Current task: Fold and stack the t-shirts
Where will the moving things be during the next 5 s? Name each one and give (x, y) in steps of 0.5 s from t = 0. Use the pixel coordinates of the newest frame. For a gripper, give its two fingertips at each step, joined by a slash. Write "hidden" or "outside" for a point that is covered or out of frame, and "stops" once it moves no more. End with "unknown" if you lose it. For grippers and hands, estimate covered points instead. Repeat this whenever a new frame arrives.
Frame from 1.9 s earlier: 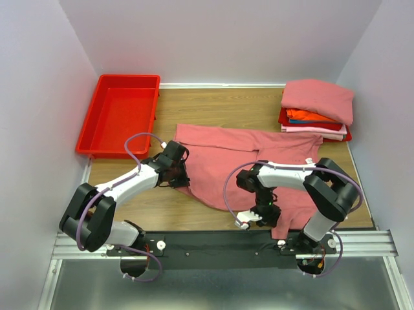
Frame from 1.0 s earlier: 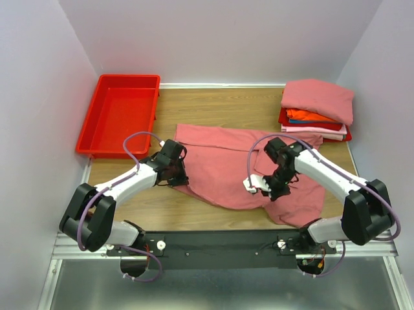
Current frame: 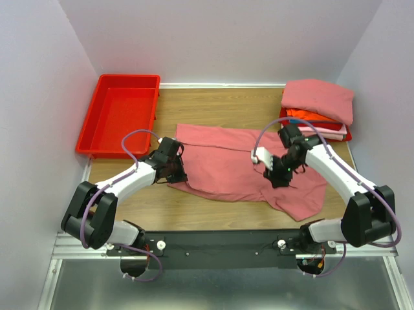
robot's right gripper: (274, 188)/(274, 179) (287, 209)/(287, 200) (286, 203)/(286, 203) (278, 178)/(279, 175) (270, 165)/(272, 160) (280, 198)/(282, 190) (279, 201)/(281, 196) (279, 201)/(281, 195) (280, 198)/(280, 198) (279, 190)/(280, 188) (279, 197)/(279, 197)

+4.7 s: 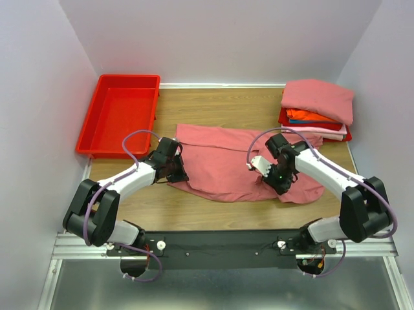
robot's right gripper: (279, 194)/(280, 191) (278, 198)/(279, 196) (277, 202)/(277, 202) (278, 203)/(279, 201) (279, 203)/(279, 203) (282, 187)/(282, 187) (288, 172)/(292, 167) (282, 177)/(283, 174) (282, 204)/(285, 195) (284, 198)/(285, 197) (289, 175)/(289, 175)

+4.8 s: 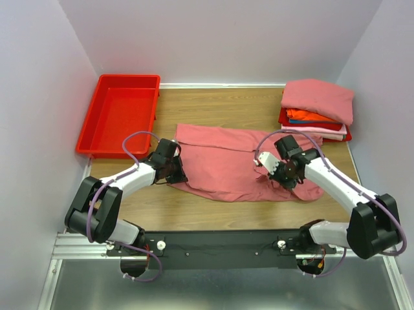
robot's right gripper: (285, 187)/(285, 187) (294, 172)/(295, 170) (280, 167)/(282, 163) (274, 198)/(276, 191) (281, 194)/(284, 187) (289, 172)/(289, 172) (293, 161)/(300, 155) (279, 177)/(283, 172) (280, 183)/(284, 177) (285, 179)/(285, 179) (293, 186)/(293, 186)

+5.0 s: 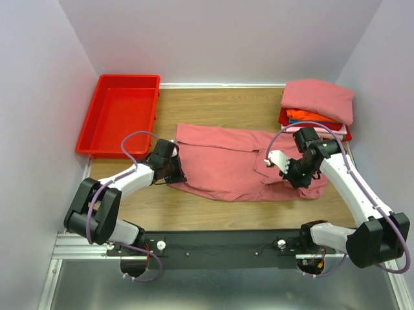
robot's left gripper: (186, 179)/(186, 179) (186, 179)/(186, 179) (186, 180)/(186, 180) (186, 180)/(186, 180) (186, 180)/(186, 180) (186, 180)/(186, 180) (186, 178)/(186, 178) (183, 181)/(183, 181) (180, 188)/(180, 188) (173, 190)/(176, 188) (166, 194)/(176, 188)
robot's right gripper: (294, 187)/(294, 187) (286, 164)/(286, 163) (284, 145)/(292, 134) (293, 146)/(303, 142) (289, 158)/(297, 155) (290, 161)/(296, 159) (297, 155)/(297, 155) (305, 153)/(305, 153) (308, 148)/(308, 148) (306, 145)/(306, 145) (303, 146)/(303, 146)

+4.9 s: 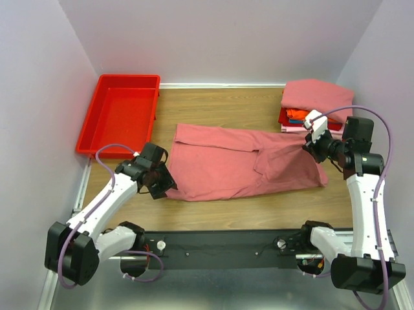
robot's left gripper: (167, 194)/(176, 188) (168, 188)/(177, 184) (171, 190)/(174, 188) (172, 184)/(172, 184) (168, 180)/(168, 180) (169, 162)/(169, 162) (169, 158)/(169, 158) (172, 155)/(172, 155) stops
robot's right gripper: (303, 146)/(303, 146) (302, 147)/(302, 147) (301, 147)/(301, 147) (303, 147)/(303, 147) (308, 139)/(308, 139) (311, 133)/(311, 133) (313, 132)/(313, 132) (312, 133)/(312, 133) (310, 134)/(310, 134) stops

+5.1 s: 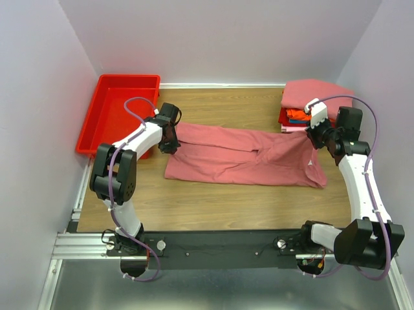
robot's left gripper: (173, 152)/(173, 152) (173, 149)/(173, 149) (173, 150)/(173, 150) (168, 145)/(179, 143) (169, 130)/(180, 131) (169, 139)/(180, 140) (169, 137)/(181, 139) (170, 138)/(181, 140) (172, 139)/(183, 141) stops
robot's right gripper: (308, 134)/(308, 134) (309, 134)/(309, 134) (308, 133)/(308, 133) (305, 133)/(305, 133) (305, 122)/(305, 122) (299, 126)/(299, 126) (300, 133)/(306, 128) (305, 144)/(317, 140) (264, 142)/(271, 138) (265, 143)/(273, 141) (269, 143)/(271, 142)

